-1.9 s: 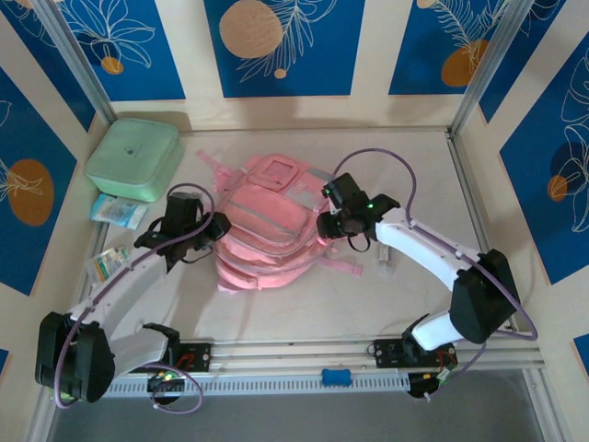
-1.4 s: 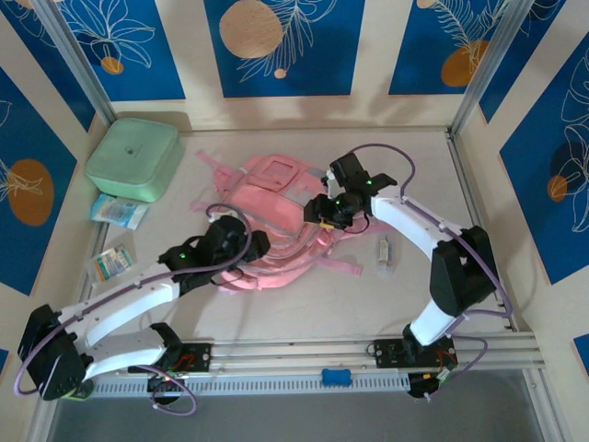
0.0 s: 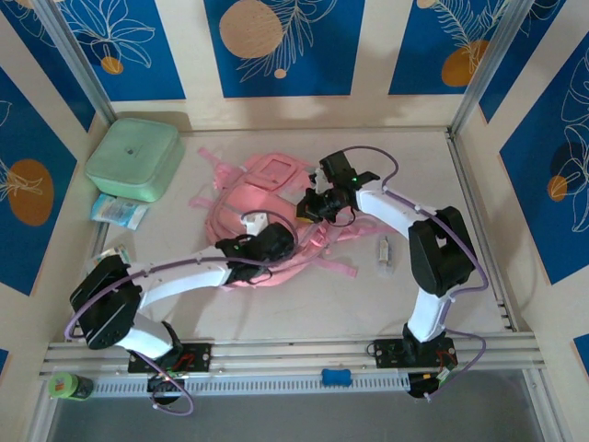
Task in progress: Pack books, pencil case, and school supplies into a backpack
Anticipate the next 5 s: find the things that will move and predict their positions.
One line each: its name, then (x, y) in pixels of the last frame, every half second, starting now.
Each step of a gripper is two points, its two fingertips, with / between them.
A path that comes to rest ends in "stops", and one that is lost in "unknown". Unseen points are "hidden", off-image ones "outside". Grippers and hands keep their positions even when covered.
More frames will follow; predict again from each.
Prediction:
left gripper: (294, 247)/(291, 242) (287, 245)/(284, 241) (300, 241)/(296, 237) (306, 239)/(303, 234) (299, 241)/(296, 236) (292, 243)/(289, 238) (301, 237)/(297, 232) (301, 243)/(297, 238) (303, 243)/(299, 238) (309, 235)/(305, 231) (313, 232)/(309, 228)
right gripper: (298, 218)/(304, 222) (290, 216)/(295, 219) (285, 215)/(290, 218) stops

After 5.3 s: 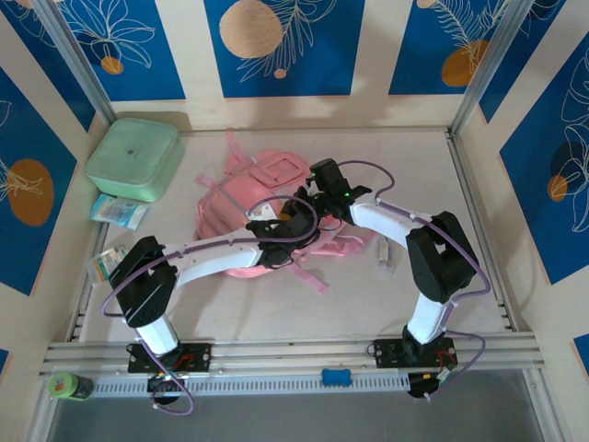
pink backpack: (261, 215) (261, 215) (261, 215) (269, 213) (277, 211) (278, 211) (284, 215) (296, 213) (301, 211) stops
left gripper: (315, 231)/(311, 227) (307, 233)/(303, 228) (299, 235)/(295, 230) (299, 238)/(294, 233) (298, 240)/(294, 237) (288, 244)/(283, 241) (265, 247)/(260, 243) (241, 238)/(236, 235) (242, 236)/(237, 232) (255, 238)/(249, 234) (268, 241)/(261, 236)
right gripper: (281, 215)/(285, 218) (282, 213)/(287, 217) (283, 212)/(288, 215) (295, 203)/(304, 210) (307, 193)/(320, 205) (301, 217)/(308, 224) (309, 222)/(313, 227) (324, 209)/(329, 215) (331, 203)/(335, 209) stops

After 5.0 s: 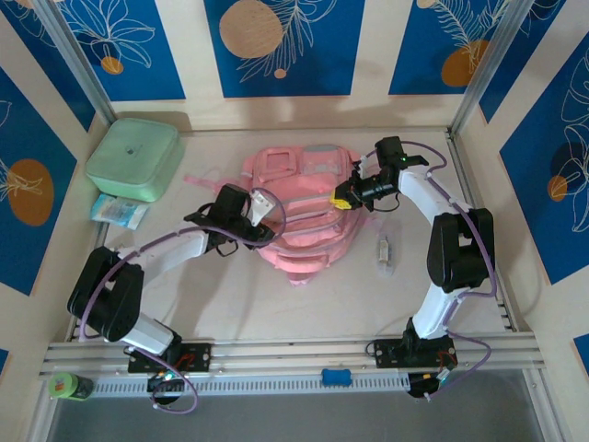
pink backpack: (303, 210) (303, 209) (303, 207) (298, 202) (289, 200) stops
small clear plastic stationery case: (385, 255) (385, 255) (385, 255) (385, 255) (385, 255) (383, 255) (382, 255) (380, 255) (373, 254) (366, 253) (362, 252)
left gripper: (268, 241)/(261, 236) (261, 237)/(256, 233) (254, 233)/(250, 229) (254, 240)/(250, 236) (260, 252)/(253, 247) (272, 261)/(261, 251) (285, 269)/(270, 255) (294, 274)/(277, 256) (293, 262)/(280, 249) (292, 249)/(283, 241) (289, 237)/(283, 232)
right gripper: (331, 200)/(336, 206) (332, 198)/(336, 204) (332, 196)/(337, 203) (329, 188)/(337, 196) (338, 191)/(358, 203) (347, 215)/(371, 227) (355, 239)/(384, 250) (362, 258)/(392, 268) (359, 256)/(382, 264) (356, 255)/(373, 260) (355, 254)/(368, 258)

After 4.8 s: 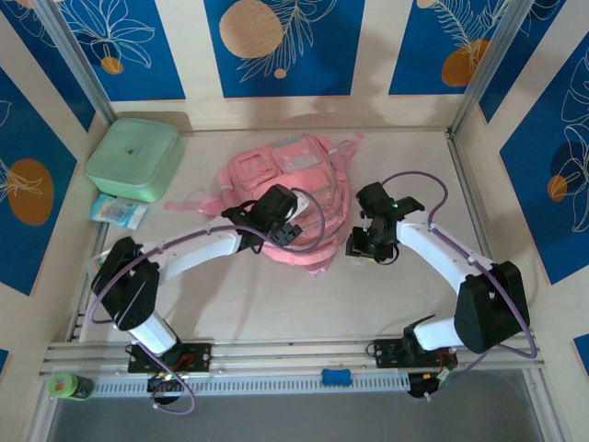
pink backpack: (289, 200) (289, 200) (289, 200) (298, 212) (302, 216) stops
small clear plastic stationery case: (362, 252) (362, 252) (358, 243) (344, 235) (335, 227) hidden hidden hidden hidden hidden hidden
left gripper: (291, 242)/(284, 237) (287, 230)/(282, 226) (288, 225)/(283, 221) (311, 229)/(306, 226) (320, 231)/(316, 227) (319, 231)/(315, 227) (319, 230)/(315, 227) (305, 234)/(286, 226) (290, 240)/(278, 234) (275, 246)/(270, 242) (272, 246)/(269, 242)
right gripper: (354, 254)/(367, 258) (355, 255)/(369, 258) (351, 246)/(364, 250) (338, 230)/(356, 236) (329, 218)/(349, 227) (340, 210)/(349, 216) (328, 211)/(333, 215) (341, 234)/(349, 241) (314, 242)/(321, 249) (287, 251)/(293, 256) (283, 252)/(289, 258)

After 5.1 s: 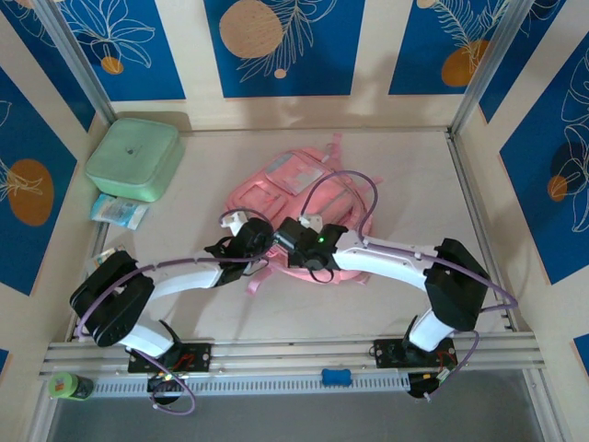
pink backpack: (302, 216) (308, 212) (310, 211) (310, 210) (303, 211) (289, 214) (279, 212) (276, 214) (272, 218) (268, 221) (266, 219)
left gripper: (272, 246)/(269, 242) (268, 242)/(264, 239) (307, 241)/(293, 233) (311, 249)/(304, 243) (298, 247)/(294, 243) (260, 232)/(255, 228) (250, 234)/(242, 228) (255, 243)/(243, 234) (243, 241)/(235, 234) (231, 239)/(226, 235) (223, 233)/(217, 229)
right gripper: (283, 252)/(289, 258) (325, 252)/(329, 259) (327, 252)/(331, 259) (326, 253)/(331, 259) (322, 250)/(327, 257) (314, 243)/(318, 250) (296, 247)/(301, 254) (299, 245)/(304, 252) (305, 239)/(309, 245) (310, 232)/(315, 239) (305, 226)/(309, 232)

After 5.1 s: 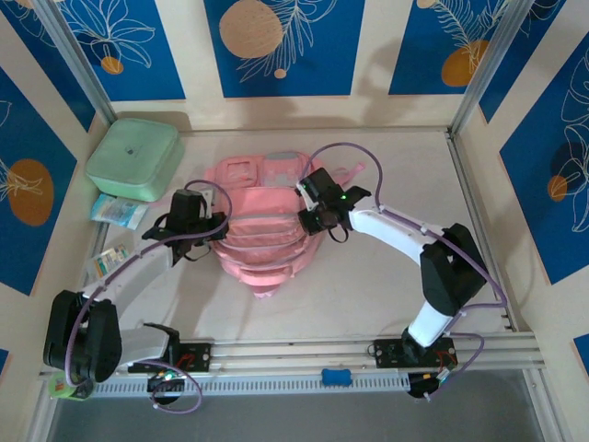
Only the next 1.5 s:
left gripper: (221, 232)/(215, 227) (217, 232)/(210, 227) (214, 231)/(206, 227) (210, 231)/(201, 227)
right gripper: (304, 225)/(308, 231) (325, 223)/(329, 229) (345, 222)/(351, 227) (366, 221)/(372, 226)

